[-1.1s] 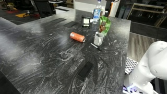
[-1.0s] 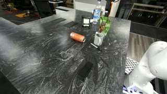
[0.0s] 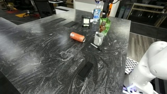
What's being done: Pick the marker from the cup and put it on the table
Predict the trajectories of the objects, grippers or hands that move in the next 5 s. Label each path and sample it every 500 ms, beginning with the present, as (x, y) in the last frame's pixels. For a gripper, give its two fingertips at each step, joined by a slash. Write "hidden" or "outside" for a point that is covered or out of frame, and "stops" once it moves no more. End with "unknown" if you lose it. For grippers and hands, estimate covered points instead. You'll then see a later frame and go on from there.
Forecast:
black and white dry-erase marker: (99, 38) (99, 38) (99, 38) (99, 38) (99, 38) (99, 38) (99, 38) (99, 38) (99, 37) (98, 34) (96, 30)
gripper: (105, 18)/(104, 18) (98, 19)/(95, 22) (99, 20)/(93, 23) (102, 23)/(96, 25) (102, 28)/(96, 30) (102, 30)/(95, 33) (101, 31)/(95, 34) (99, 33)/(96, 34) (98, 33)/(97, 33) (97, 31)/(96, 31) (95, 24)/(94, 25)

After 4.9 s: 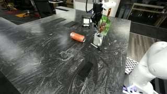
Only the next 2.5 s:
black and white dry-erase marker: (98, 32) (93, 28) (88, 34) (90, 43) (91, 48) (91, 50)
gripper: (96, 26)/(95, 27) (91, 21)/(90, 22) (87, 27)/(86, 28) (88, 39)/(87, 40) (90, 43)/(89, 44) (89, 37)/(89, 40)

